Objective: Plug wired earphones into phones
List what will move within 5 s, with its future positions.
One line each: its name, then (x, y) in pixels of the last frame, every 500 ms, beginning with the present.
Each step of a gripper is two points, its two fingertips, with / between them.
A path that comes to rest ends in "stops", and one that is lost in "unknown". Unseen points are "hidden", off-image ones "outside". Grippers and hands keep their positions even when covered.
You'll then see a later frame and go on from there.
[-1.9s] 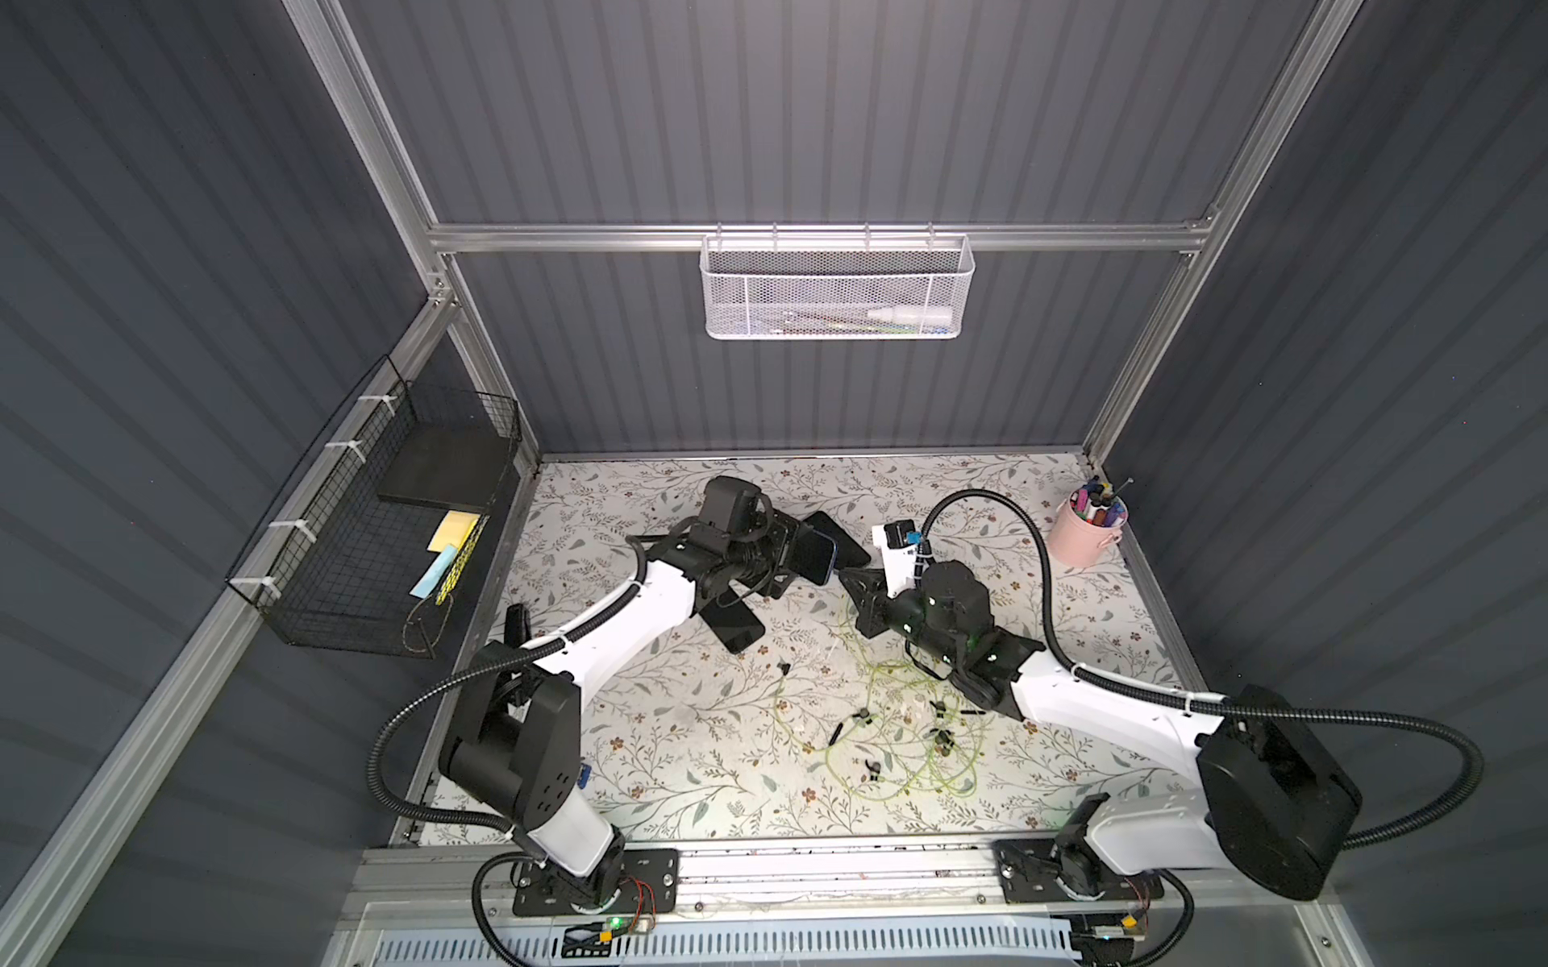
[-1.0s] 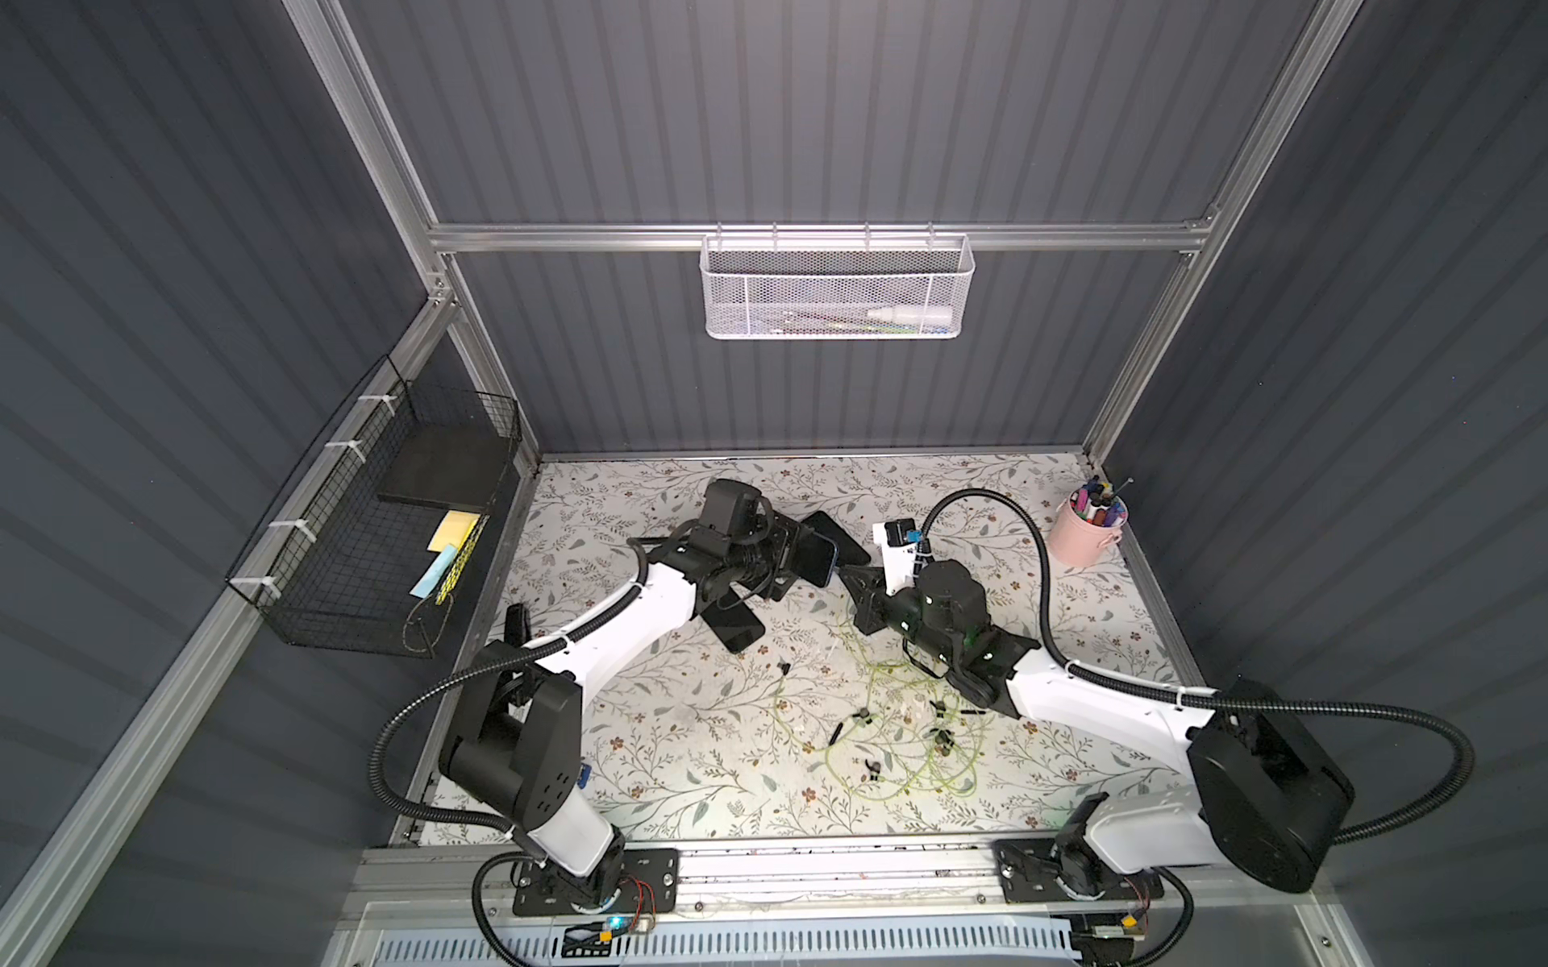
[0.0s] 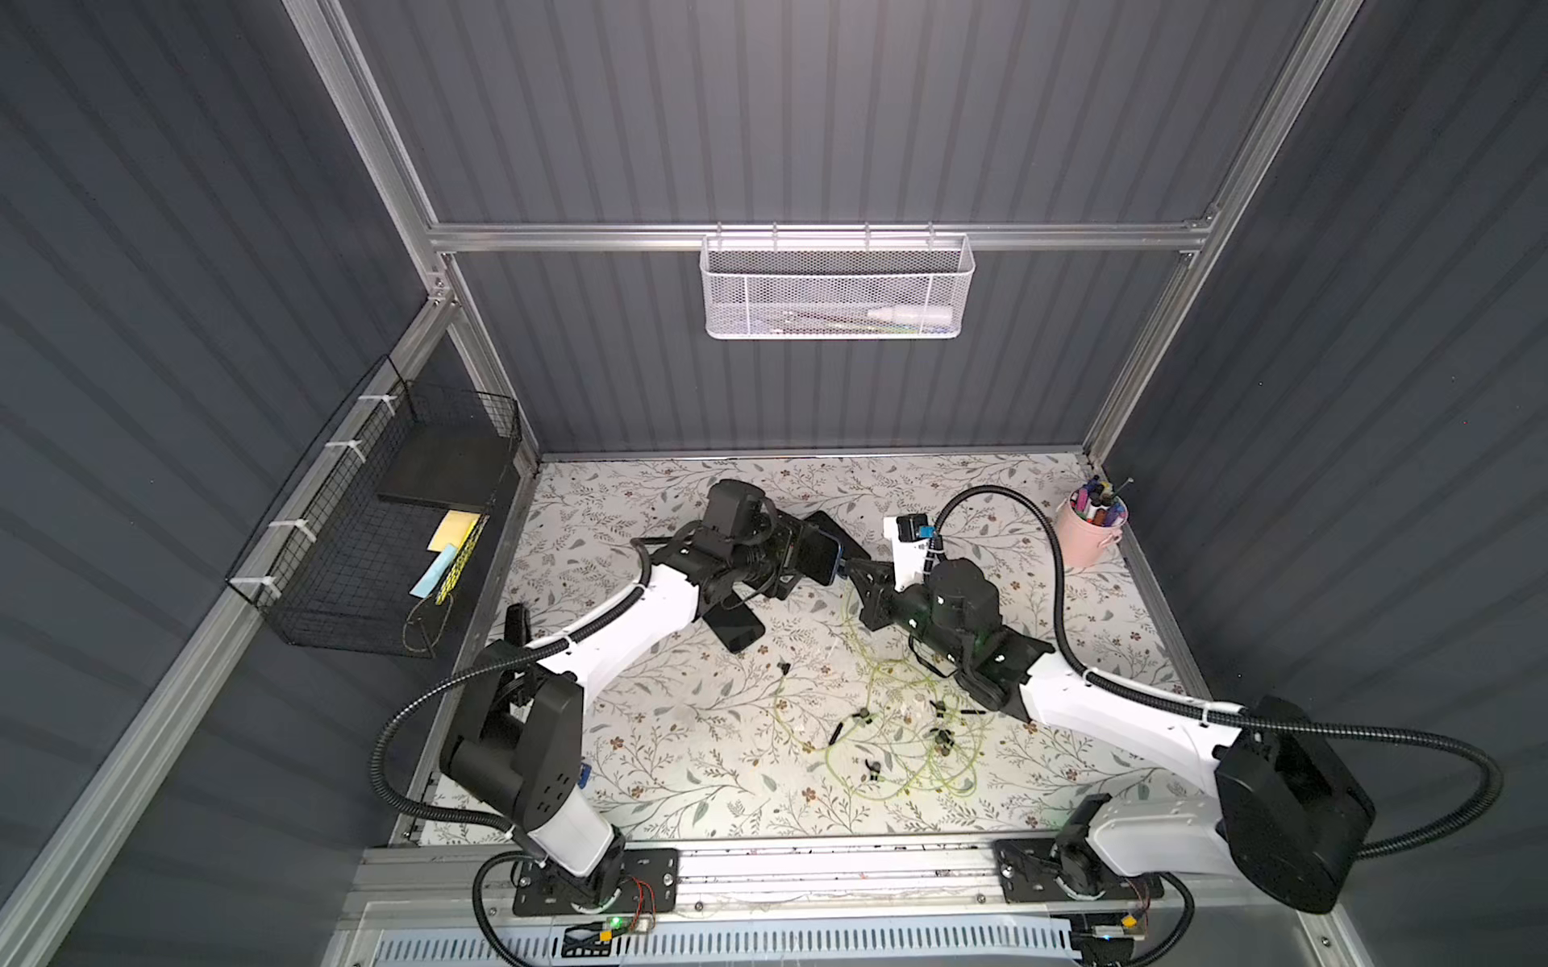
robot's left gripper: (803, 571)/(816, 529) (802, 573)/(815, 531) (802, 571)/(814, 530) (802, 572)/(814, 531) (801, 571)/(813, 529) (800, 569)/(810, 527) (800, 571)/(810, 529) (796, 571)/(805, 529) (794, 570)/(802, 527) (792, 587)/(803, 546) (771, 588)/(791, 554)
robot's right gripper: (848, 565)/(851, 564) (846, 569)/(848, 568) (843, 573)/(845, 572) (842, 573)/(844, 572) (841, 571)/(843, 570) (840, 565)/(842, 565) (841, 564)/(843, 564) (837, 562)/(839, 561) (830, 558)/(832, 557) (831, 567)/(855, 561) (875, 603)/(914, 601)

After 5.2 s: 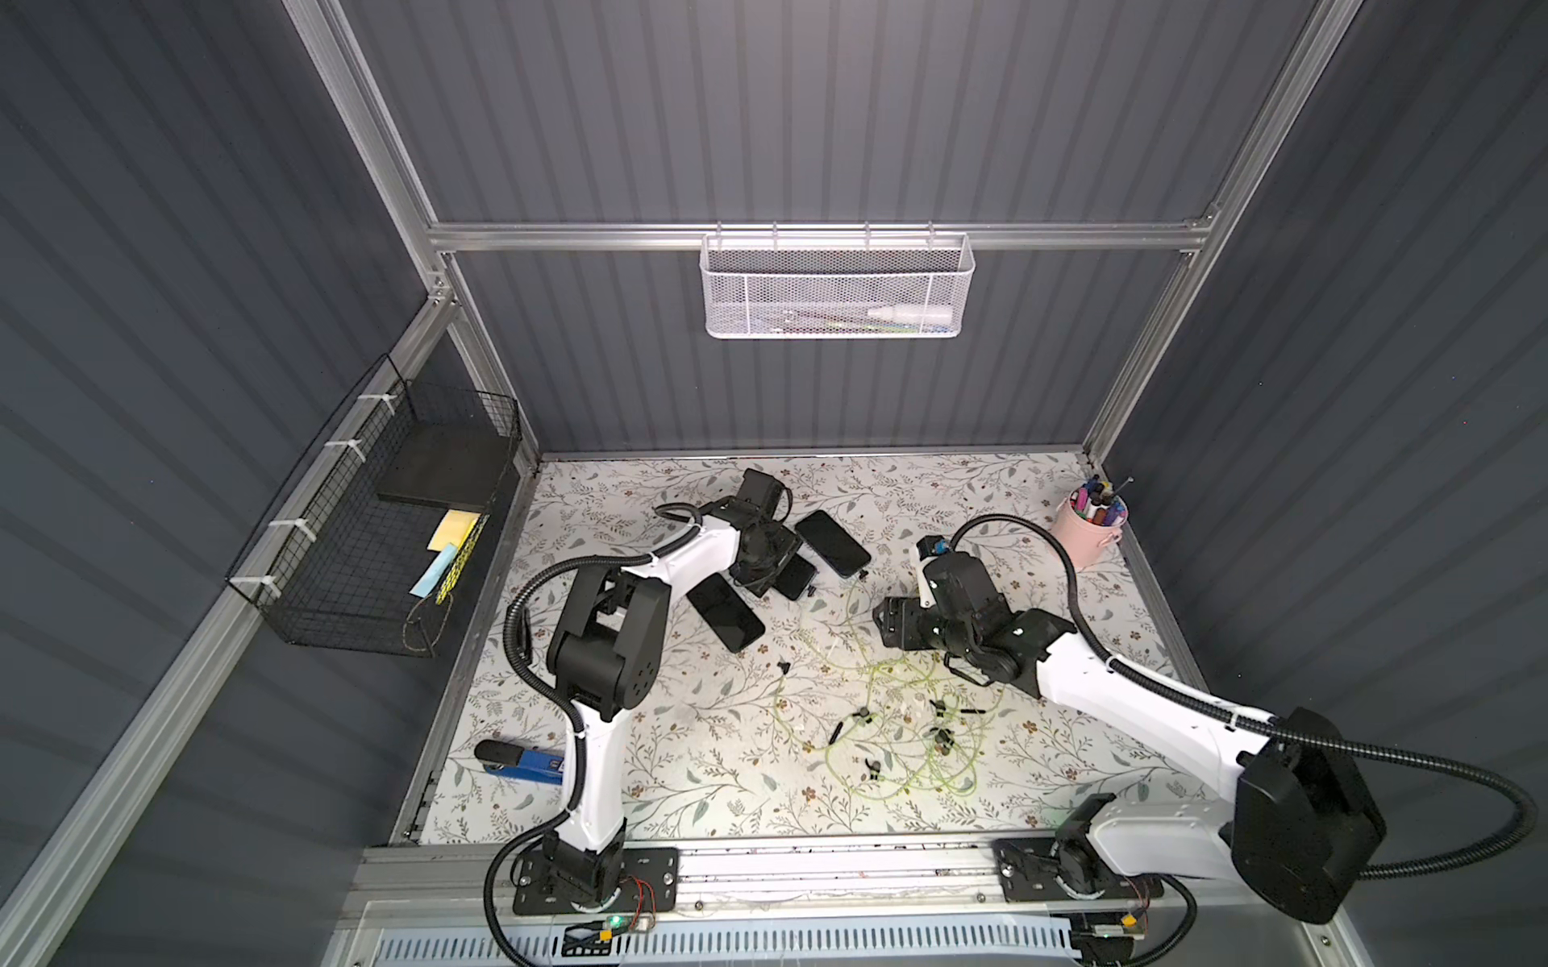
robot's left gripper: (770, 584)/(794, 552) (780, 584)/(808, 557) (782, 581)/(816, 548) (758, 575)/(800, 544) (682, 602)/(713, 571) (676, 622)/(702, 591) (703, 631)/(726, 602) (771, 619)/(784, 606) (798, 622)/(804, 617) stops
robot's right gripper: (875, 612)/(915, 610) (876, 628)/(929, 626) (888, 631)/(944, 631) (871, 653)/(922, 656) (769, 669)/(789, 667) (769, 678)/(790, 675) (784, 680)/(784, 680) (823, 646)/(823, 646) (814, 645)/(815, 645) stops

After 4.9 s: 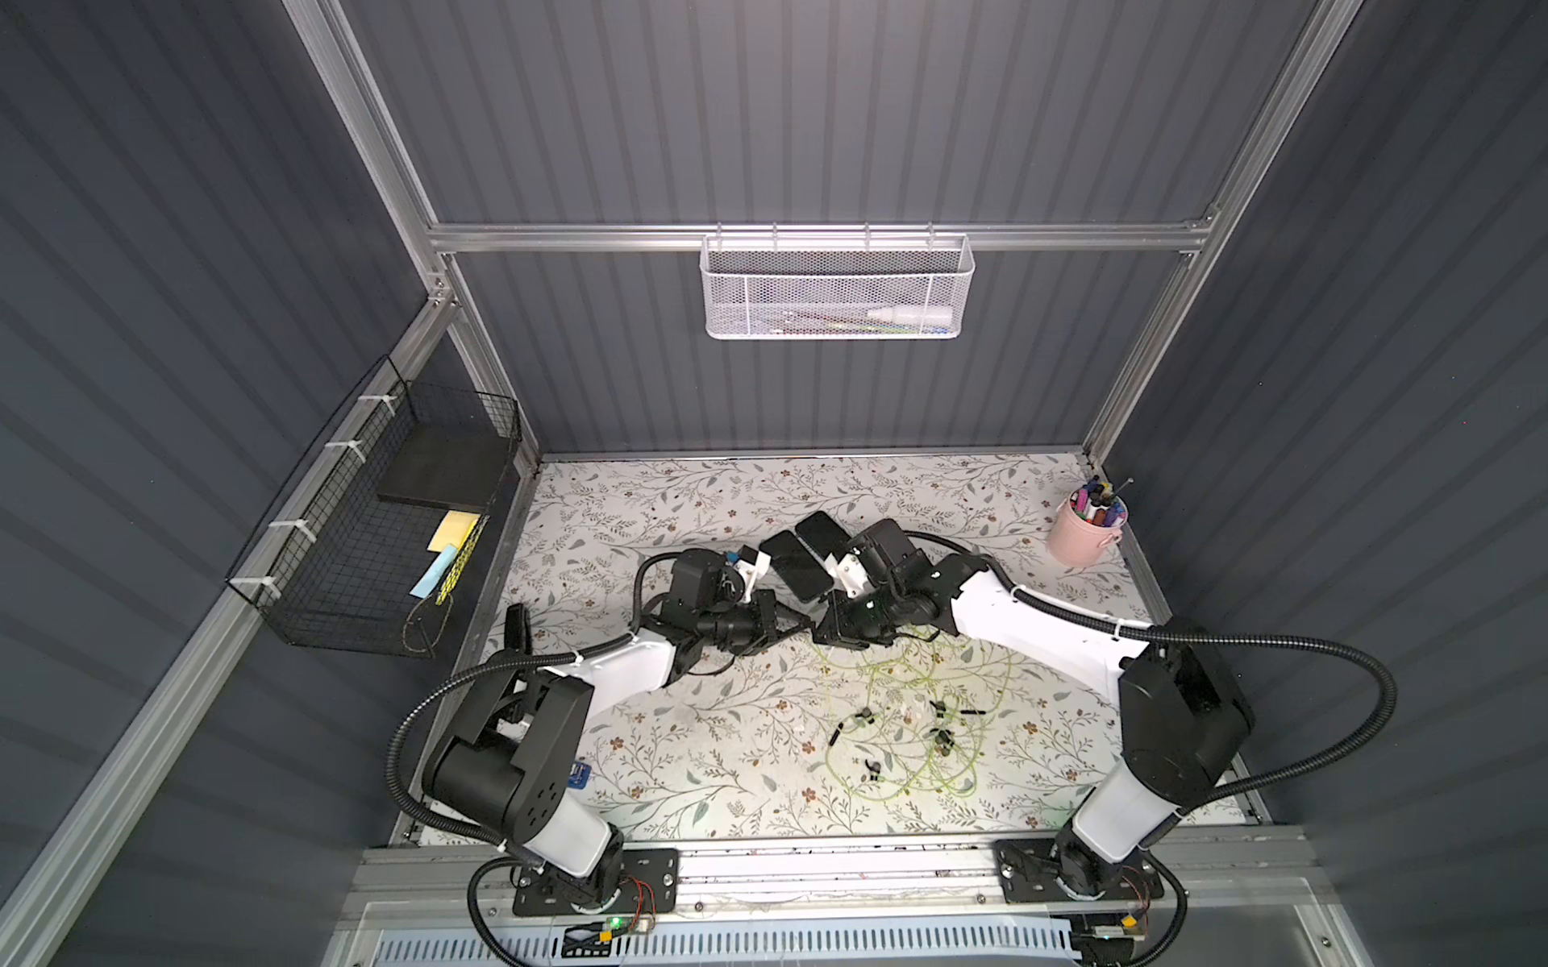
robot's left gripper: (809, 624)/(810, 623) (822, 615)/(822, 615) (831, 606)/(832, 606) (840, 605)/(841, 604) (839, 598)/(840, 597) (843, 600)/(845, 594) (843, 611)/(845, 606) (844, 609)/(844, 608) (844, 606)/(844, 606) (846, 594)/(846, 593) (846, 592)/(846, 591)
robot's right gripper: (813, 637)/(814, 637) (838, 624)/(855, 632) (829, 615)/(836, 621) (842, 607)/(844, 610) (841, 601)/(843, 603) (844, 602)/(844, 603) (847, 609)/(847, 610) (850, 611)/(850, 612) (849, 607)/(852, 612) stops

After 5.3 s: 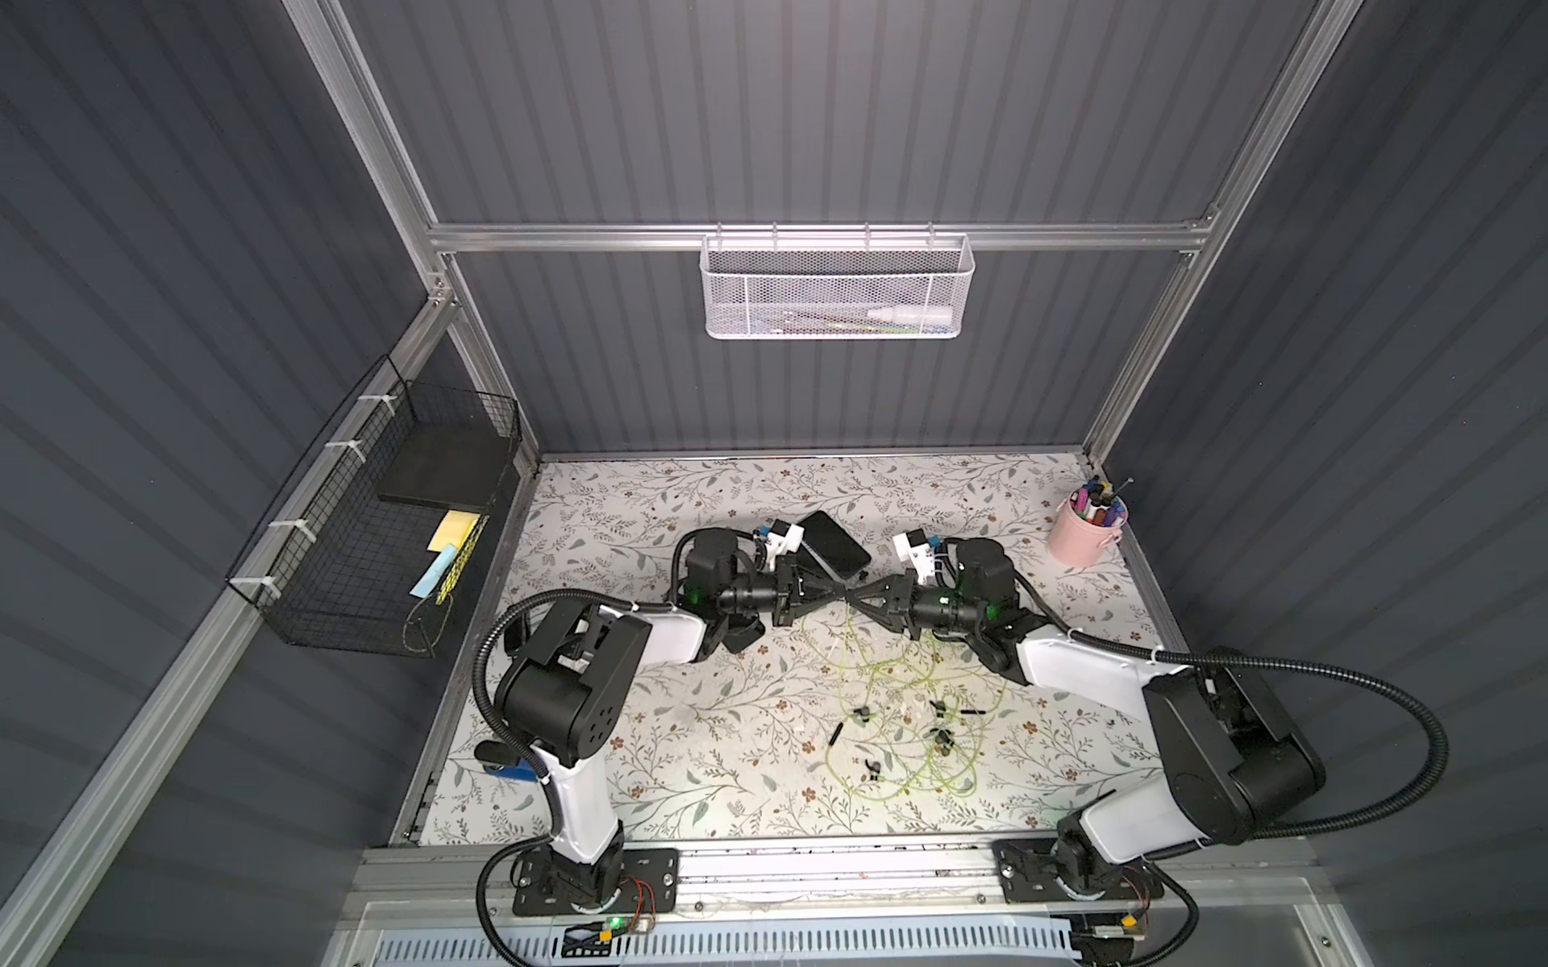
robot's left gripper: (846, 592)/(846, 591) (846, 590)/(846, 590) (827, 602)/(840, 580) (753, 592)/(779, 573) (843, 598)/(852, 590) (856, 602)/(858, 600) stops
robot's right gripper: (847, 598)/(848, 600) (848, 596)/(848, 597) (849, 597)/(849, 598) (868, 623)/(869, 623) (864, 618)/(865, 619) (872, 610)/(872, 611) stops

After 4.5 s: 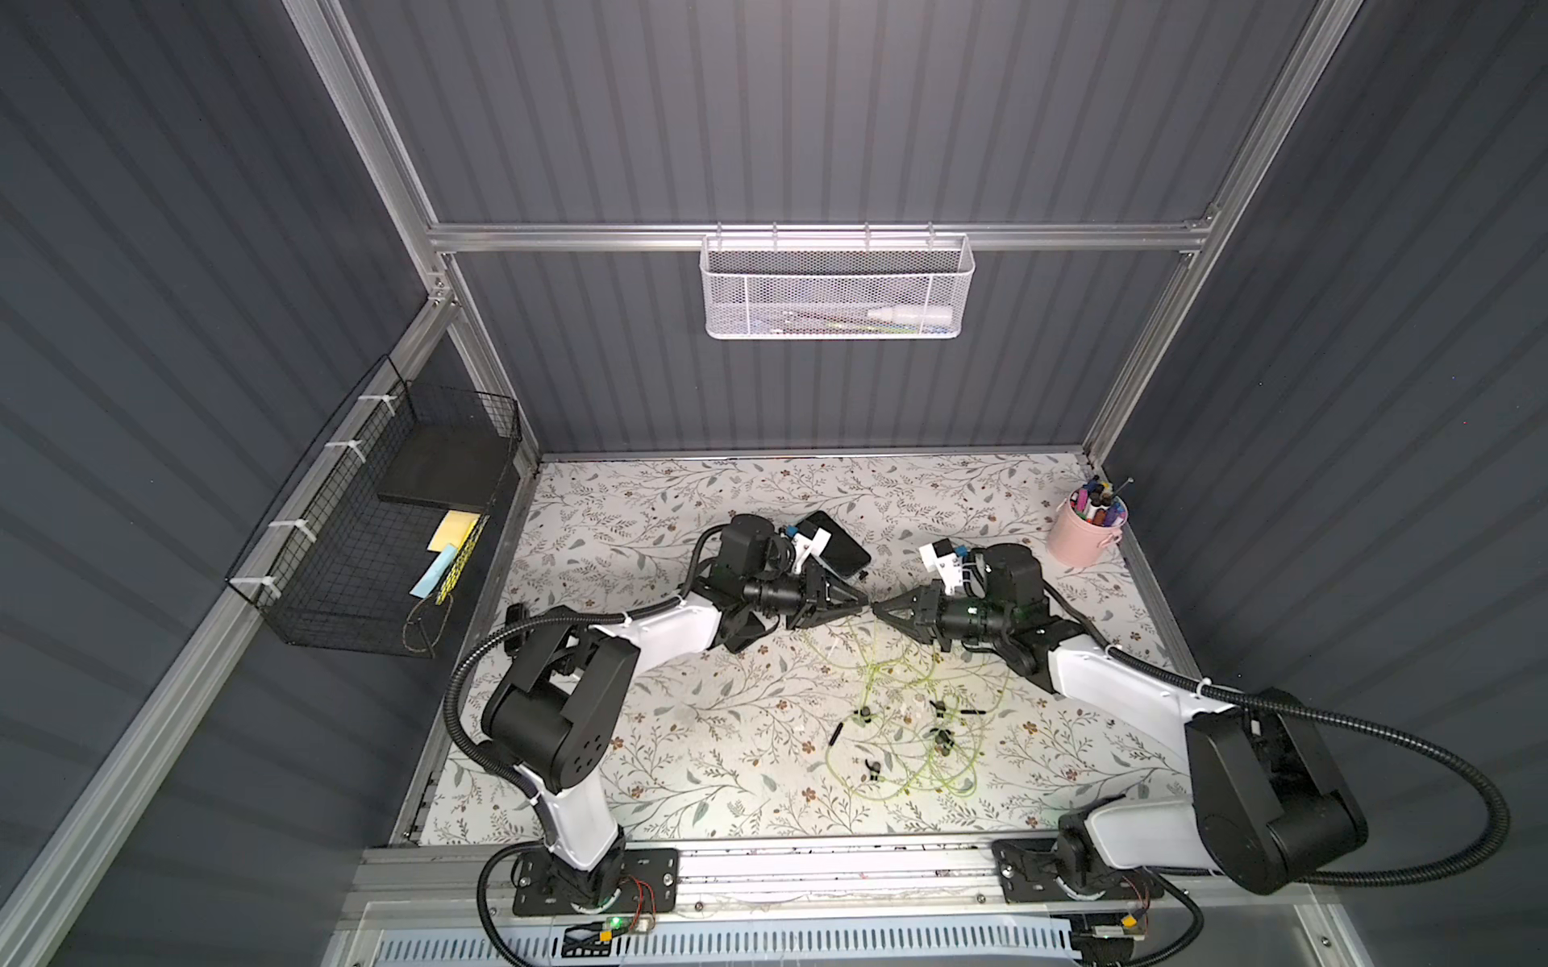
robot's left gripper: (863, 608)/(868, 602) (866, 607)/(869, 604) (871, 602)/(871, 601) (873, 600)/(874, 599) (874, 601)/(874, 601) (792, 586)/(815, 561) (696, 627)/(739, 595) (703, 623)/(749, 594) (704, 622)/(741, 599) stops

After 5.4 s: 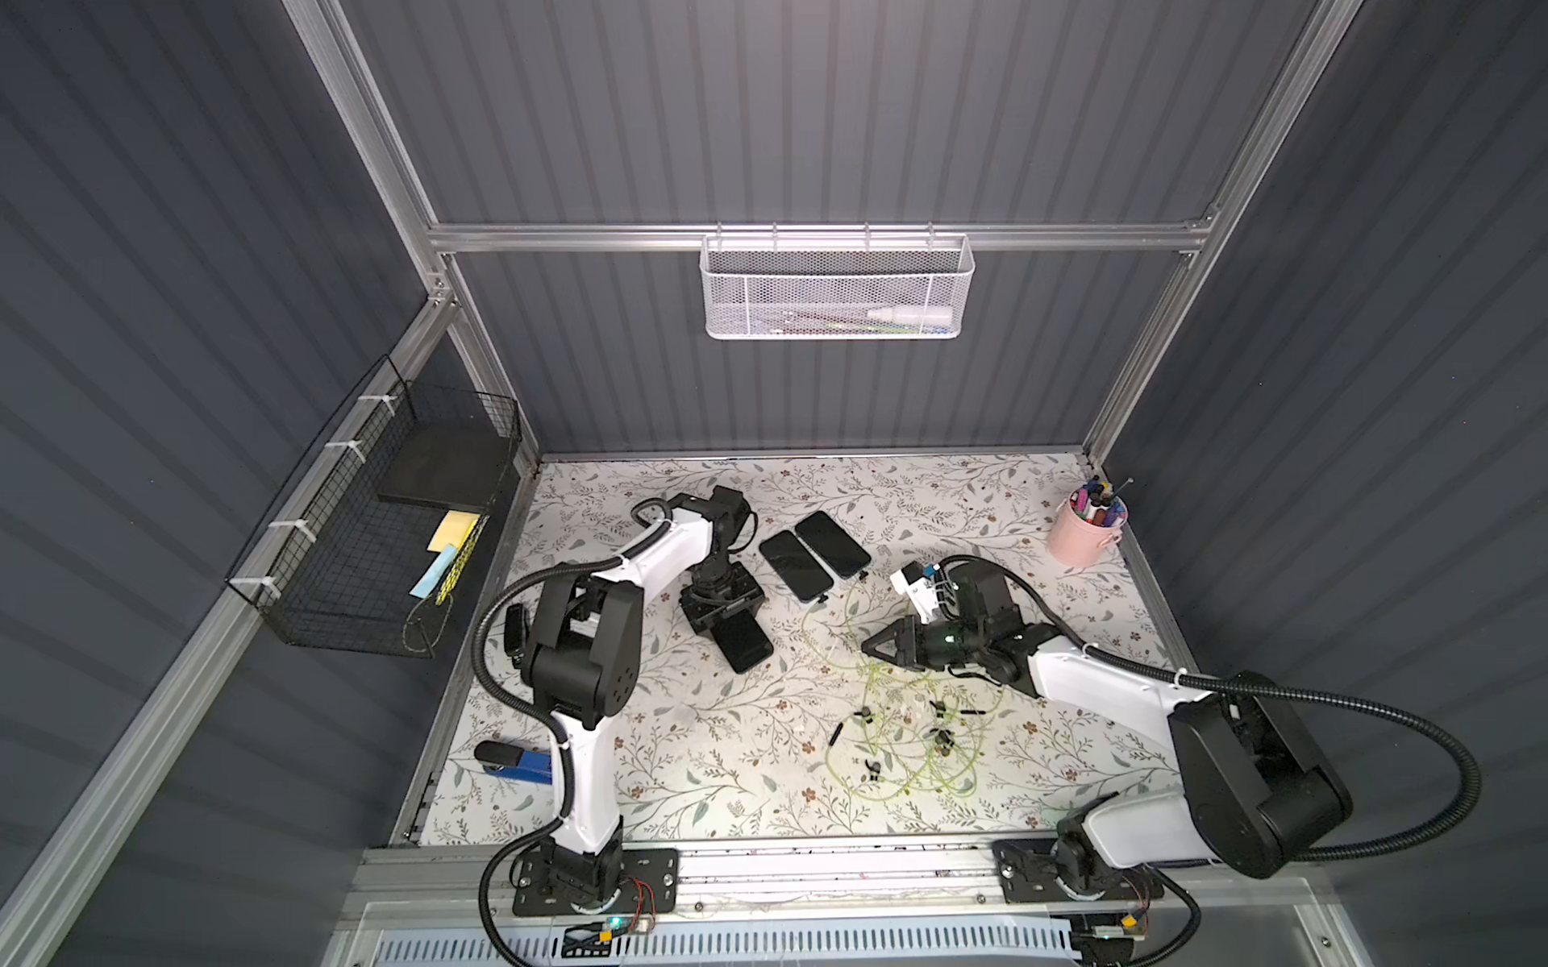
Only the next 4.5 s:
black phone: (735, 631) (760, 617) (766, 606) (767, 606) (767, 607) (765, 609) (764, 607) (762, 605) (762, 602) (746, 604)
robot's left gripper: (713, 636)/(751, 616) (751, 627)/(773, 587) (764, 626)/(779, 583) (764, 627)/(779, 584) (764, 629)/(779, 586) (764, 630)/(778, 587) (764, 630)/(777, 587) (766, 626)/(777, 583) (764, 624)/(775, 581) (739, 626)/(759, 587)
robot's right gripper: (863, 646)/(865, 646) (823, 639)/(825, 638) (822, 627)/(824, 626) (820, 624)/(822, 623) (818, 619)/(820, 619) (817, 619)/(819, 618) (817, 616)/(819, 615) (813, 611)/(816, 611) (808, 609)/(811, 608) (823, 612)/(856, 606)

